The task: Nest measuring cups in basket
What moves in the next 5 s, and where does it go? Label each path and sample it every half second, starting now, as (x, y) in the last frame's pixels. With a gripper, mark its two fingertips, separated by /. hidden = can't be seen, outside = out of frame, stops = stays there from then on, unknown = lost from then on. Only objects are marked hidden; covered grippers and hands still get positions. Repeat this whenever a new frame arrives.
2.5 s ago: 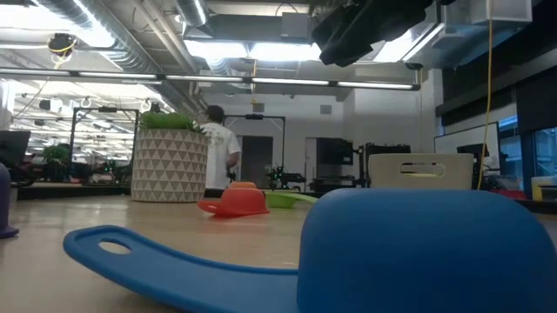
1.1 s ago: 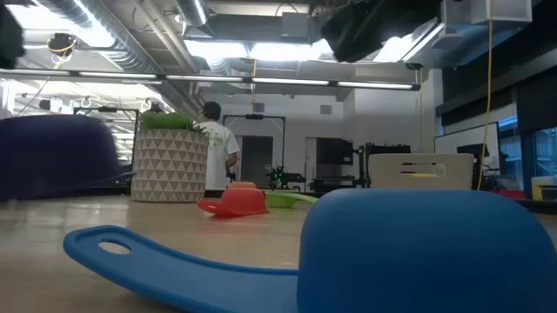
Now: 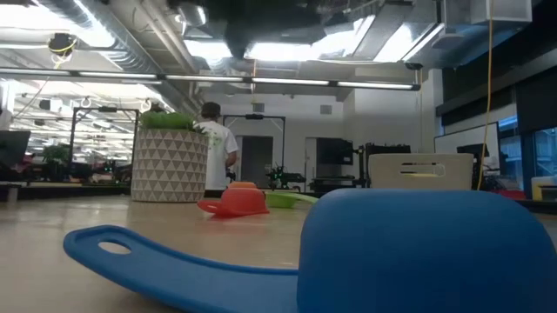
purple measuring cup: hidden hidden hidden hidden hidden hidden hidden (399, 28) (400, 52) (404, 91) (407, 128)
robot's left gripper: (322, 14)/outside outside outside outside outside outside outside outside stops
robot's right gripper: outside outside outside outside outside outside outside outside (399, 55)/(399, 55) (396, 97)/(396, 97) (402, 133)/(402, 133)

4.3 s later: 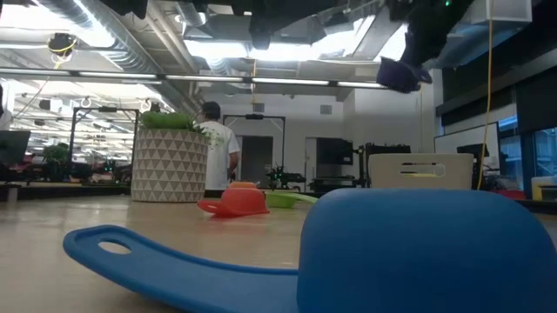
purple measuring cup: (402, 76) (406, 113) (409, 145) (412, 154) (413, 157) (416, 168) (417, 174) (417, 176) stops
robot's left gripper: outside outside outside outside outside outside outside (340, 15)/outside (294, 56)/(304, 47) (257, 89)/(268, 83) (250, 148)/(262, 145)
robot's right gripper: (394, 79)/(394, 79) (397, 118)/(397, 118) (402, 151)/(403, 151) (404, 158)/(405, 158) (404, 158)/(405, 158) (404, 158)/(405, 158) (403, 158)/(405, 158) (404, 155)/(405, 156) (408, 127)/(409, 128) (408, 118)/(409, 120) (399, 116)/(401, 118)

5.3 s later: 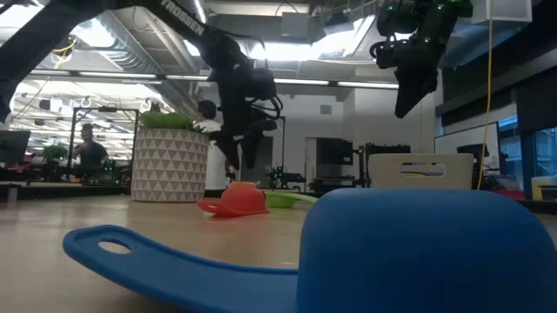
orange measuring cup: (242, 192) (242, 192) (242, 192) (244, 192) (252, 191) (253, 193) (254, 193) (254, 193) (254, 193) (257, 189) (248, 192)
robot's left gripper: (239, 170)/(251, 169) (233, 186)/(245, 186) (230, 199)/(242, 201) (232, 201)/(244, 202) (234, 204)/(245, 205) (231, 197)/(243, 198) (226, 193)/(239, 194) (215, 205)/(228, 208) stops

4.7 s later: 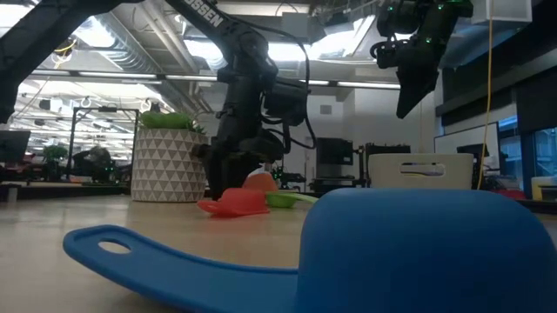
orange measuring cup: (258, 188) (242, 194) (238, 192) (237, 191) (235, 191) (236, 190) (236, 190) (238, 190) (274, 156) (318, 114) (328, 105)
robot's left gripper: (217, 206)/(225, 208) (217, 207)/(222, 208) (219, 207)/(220, 207) (215, 206)/(223, 208) (227, 192)/(237, 193) (238, 189)/(248, 190) (240, 193)/(251, 195) (239, 199)/(246, 200) (259, 189)/(259, 189) (314, 130)/(315, 130) (321, 120)/(321, 120)
robot's right gripper: (398, 116)/(399, 118) (398, 116)/(399, 118) (398, 116)/(399, 118) (398, 116)/(399, 118) (398, 116)/(399, 118) (398, 116)/(399, 118) (398, 116)/(399, 118) (398, 116)/(399, 118) (386, 112)/(387, 114) (367, 102)/(367, 103) (347, 84)/(347, 86)

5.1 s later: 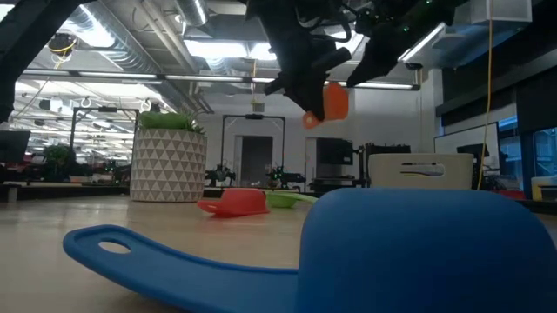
orange measuring cup: (329, 104) (335, 101) (341, 97) (344, 96) (348, 97) (352, 100) (320, 132) (262, 185) (222, 191) (217, 192) (217, 192)
robot's left gripper: (321, 120)/(322, 120) (331, 115)/(331, 115) (338, 112)/(338, 112) (342, 109)/(342, 109) (344, 107)/(344, 107) (342, 108)/(347, 106) (342, 108)/(348, 105) (341, 108)/(347, 106) (339, 110)/(344, 108) (336, 112)/(342, 110) (287, 137)/(292, 136)
robot's right gripper: (346, 83)/(346, 85) (347, 84)/(346, 85) (349, 87)/(349, 88) (350, 88)/(350, 89) (350, 88)/(350, 89) (350, 88)/(350, 89) (353, 91)/(353, 91) (365, 100)/(364, 100) stops

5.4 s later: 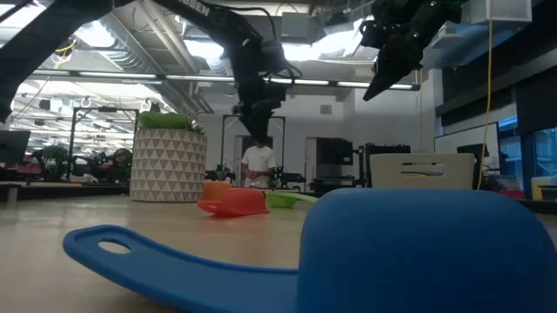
robot's left gripper: (261, 143)/(266, 143) (255, 143)/(260, 144) (255, 145)/(262, 144) (253, 166)/(257, 163) (263, 178)/(263, 178) (257, 194)/(256, 196) (258, 200)/(257, 201) (258, 200)/(257, 201) (259, 200)/(259, 201) (260, 200)/(259, 202) (267, 199)/(266, 202)

